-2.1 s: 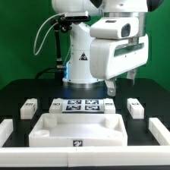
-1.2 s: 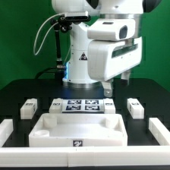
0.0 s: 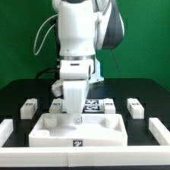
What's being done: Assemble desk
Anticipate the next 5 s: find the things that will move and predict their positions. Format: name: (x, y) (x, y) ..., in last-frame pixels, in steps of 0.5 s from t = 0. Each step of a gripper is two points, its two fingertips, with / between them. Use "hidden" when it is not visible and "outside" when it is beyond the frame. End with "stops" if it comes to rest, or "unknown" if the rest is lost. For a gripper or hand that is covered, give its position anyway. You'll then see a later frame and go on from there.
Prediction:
white square tabletop: (79, 131) (79, 131) (78, 131) (81, 132) (100, 133) (113, 135) (115, 135) stops
gripper: (78, 123)/(80, 114) (77, 122)/(78, 118) (77, 120)/(78, 120) (77, 120)/(78, 120) (95, 125)/(95, 124) (105, 125)/(105, 124) (105, 129)/(104, 121) (105, 130)/(103, 120) (106, 118)/(108, 110) (121, 111)/(135, 104) (122, 110)/(142, 104)

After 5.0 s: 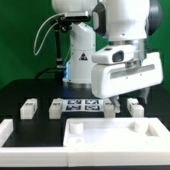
white table leg: (135, 108) (135, 108) (135, 108) (135, 108) (135, 108) (135, 108) (135, 108) (138, 108) (139, 101) (138, 92) (139, 83)
gripper: (122, 110)/(142, 104) (132, 104)/(157, 101) (133, 100)/(158, 98) (129, 100)/(153, 98) (126, 100)/(150, 99) (131, 105)/(155, 105) (131, 108)/(153, 107) (135, 110)/(150, 110) (138, 110)/(148, 110) (135, 93)/(146, 92) (138, 92)/(149, 91)

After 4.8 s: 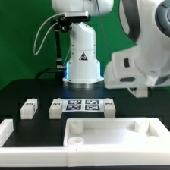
white table leg: (138, 89) (140, 75) (146, 70) (153, 76) (154, 89) (154, 101) (156, 108) (157, 113) (157, 115) (157, 116) (157, 116)
gripper: (136, 91)/(147, 90) (138, 74)/(150, 72) (142, 59)/(154, 58) (150, 57)/(163, 55) (141, 66)/(155, 66) (146, 80)/(159, 79) (149, 87)/(162, 86) (150, 91)/(162, 90) (151, 95)/(164, 93) (145, 96)/outside (144, 96)/outside

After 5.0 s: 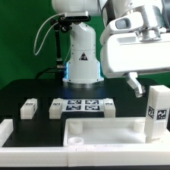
white table leg: (157, 116) (157, 116) (157, 116) (156, 116) (154, 116) (152, 116) (152, 116) (152, 116) (152, 116) (154, 116) (155, 117)
gripper: (144, 96)/outside (150, 96)/outside (148, 96)/outside (144, 103)/(168, 95) (148, 101)/(163, 98) (147, 99)/(161, 99) (150, 99)/(159, 101) (138, 103)/outside (140, 103)/outside (149, 101)/(164, 99) (147, 102)/(162, 102)

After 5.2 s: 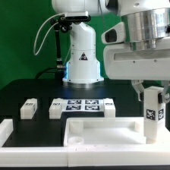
white square tabletop: (115, 134) (115, 135) (115, 135) (115, 135) (110, 133) (115, 134) stops
white table leg: (154, 117) (157, 117) (155, 117) (155, 117) (149, 117) (154, 118) (156, 118) stops
gripper: (147, 101)/(160, 102) (155, 100)/(164, 102) (148, 99)/outside (131, 104)/(163, 99) (141, 103)/(156, 101) (146, 102)/(161, 102) (156, 101)/(165, 105) (147, 101)/outside (143, 103)/outside (149, 104)/outside (150, 104)/(166, 105)

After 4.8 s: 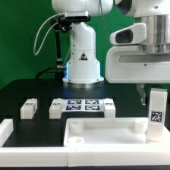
gripper: (150, 104)/(166, 104) (151, 103)/(163, 106) (154, 103)/(165, 108) (147, 104)/outside (140, 107)/outside (146, 107)/(168, 105) (148, 105)/(162, 107) (154, 105)/(160, 109) (155, 104)/(159, 110) (154, 104)/outside (142, 107)/outside

